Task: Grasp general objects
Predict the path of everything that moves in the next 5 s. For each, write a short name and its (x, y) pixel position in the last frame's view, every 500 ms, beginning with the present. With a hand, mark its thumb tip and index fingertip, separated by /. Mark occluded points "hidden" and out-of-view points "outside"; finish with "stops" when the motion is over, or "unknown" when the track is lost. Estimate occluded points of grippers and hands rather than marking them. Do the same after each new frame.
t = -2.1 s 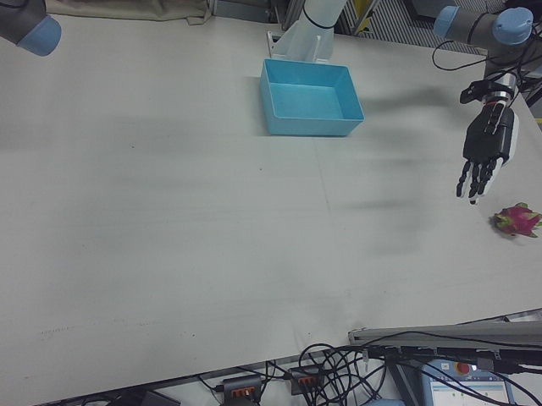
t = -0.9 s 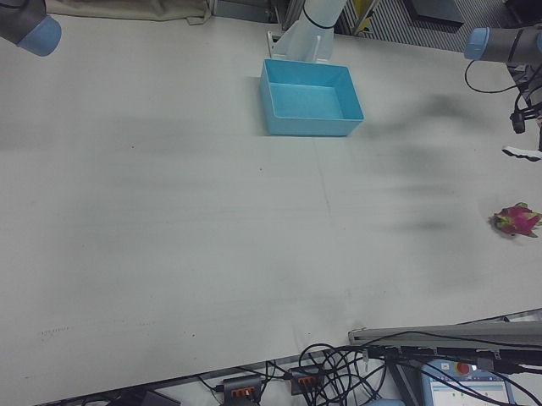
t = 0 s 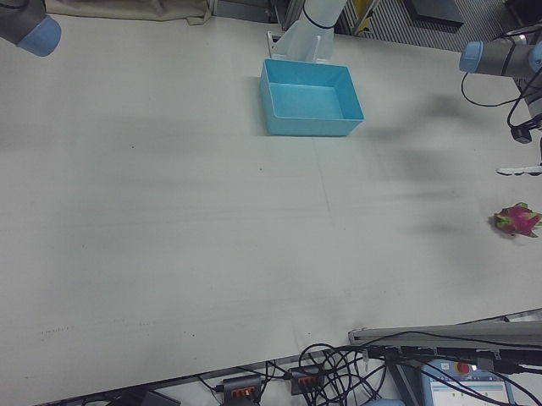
pink dragon fruit: (519, 220) (519, 220) (519, 220) (519, 220) (519, 220) (519, 220) (519, 220) (519, 220) (518, 218) (516, 212) (505, 202)
five-fingered robot hand: (497, 171)/(540, 239) (494, 184)/(540, 244) (489, 195)/(540, 247) (483, 203)/(535, 249) (477, 211)/(530, 250) (485, 208)/(540, 250) (486, 207)/(540, 249) (486, 207)/(539, 245) (488, 209)/(535, 238) (494, 214)/(527, 229) (507, 212)/(526, 219)

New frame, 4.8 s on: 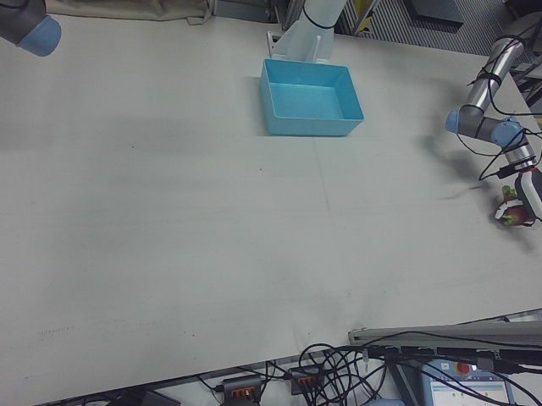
pink dragon fruit: (514, 209) (491, 191) (474, 177) (475, 181) stops
five-fingered robot hand: (497, 217)/(523, 224) (521, 204)/(532, 212) (536, 192)/(539, 204) (519, 189)/(535, 211) (506, 183)/(534, 214) (502, 171)/(540, 213) (489, 167)/(530, 214) (473, 166)/(515, 215) (469, 164)/(508, 213) (467, 162)/(504, 212) (465, 160)/(500, 210)

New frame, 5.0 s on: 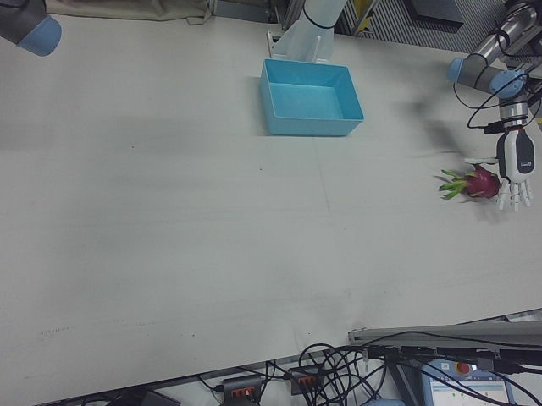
pink dragon fruit: (475, 184) (475, 184) (475, 183) (476, 183) (477, 182) (481, 181) (496, 179) (511, 177) (519, 174) (503, 163) (487, 153)
five-fingered robot hand: (465, 160)/(500, 210) (463, 162)/(497, 211) (462, 164)/(495, 210) (464, 164)/(496, 203) (467, 164)/(496, 197) (471, 163)/(500, 191) (487, 160)/(513, 191) (502, 157)/(527, 191) (512, 151)/(533, 189) (503, 137)/(510, 184) (495, 124)/(487, 179)

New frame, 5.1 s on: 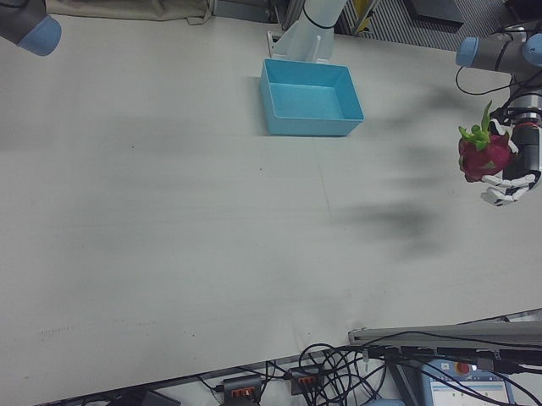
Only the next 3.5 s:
pink dragon fruit: (484, 151) (438, 112) (392, 74) (357, 52) (329, 40) (317, 53) (309, 72) (301, 91)
five-fingered robot hand: (493, 121)/(483, 178) (454, 87)/(432, 139) (415, 53)/(380, 100) (383, 32)/(343, 76) (355, 22)/(314, 61) (355, 31)/(315, 73) (362, 45)/(323, 92) (369, 60)/(332, 111)

